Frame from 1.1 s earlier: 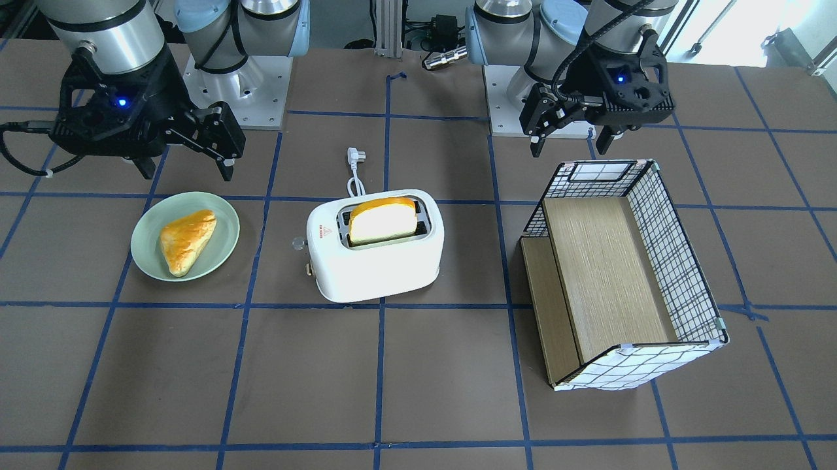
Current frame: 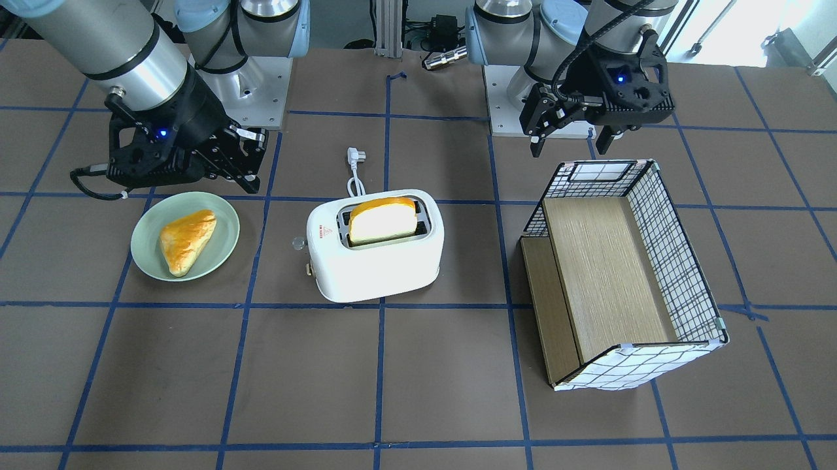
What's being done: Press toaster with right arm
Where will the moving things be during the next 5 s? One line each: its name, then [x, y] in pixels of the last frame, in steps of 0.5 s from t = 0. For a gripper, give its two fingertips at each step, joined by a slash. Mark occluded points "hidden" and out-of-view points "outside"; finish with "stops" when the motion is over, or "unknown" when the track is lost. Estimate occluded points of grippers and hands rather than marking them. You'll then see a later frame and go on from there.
robot's right gripper: [256, 189]/[256, 189] [277, 204]/[277, 204] [290, 220]/[290, 220] [300, 230]/[300, 230] [302, 240]/[302, 240] [303, 245]/[303, 245] [304, 251]/[304, 251] [305, 256]/[305, 256] [305, 259]/[305, 259] [306, 260]/[306, 260] [293, 260]/[293, 260]

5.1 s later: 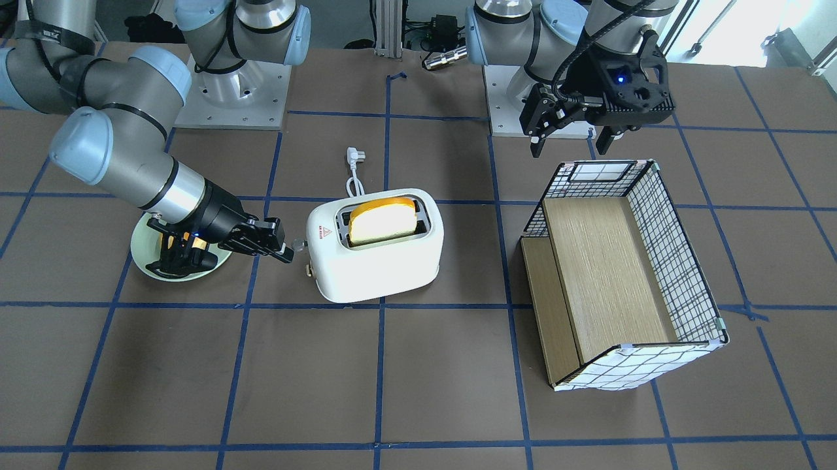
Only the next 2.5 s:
robot's right gripper: [292, 259]/[292, 259] [263, 239]/[263, 239] [211, 188]/[211, 188] [191, 164]/[189, 164] [209, 180]/[171, 175] [223, 178]/[151, 170]

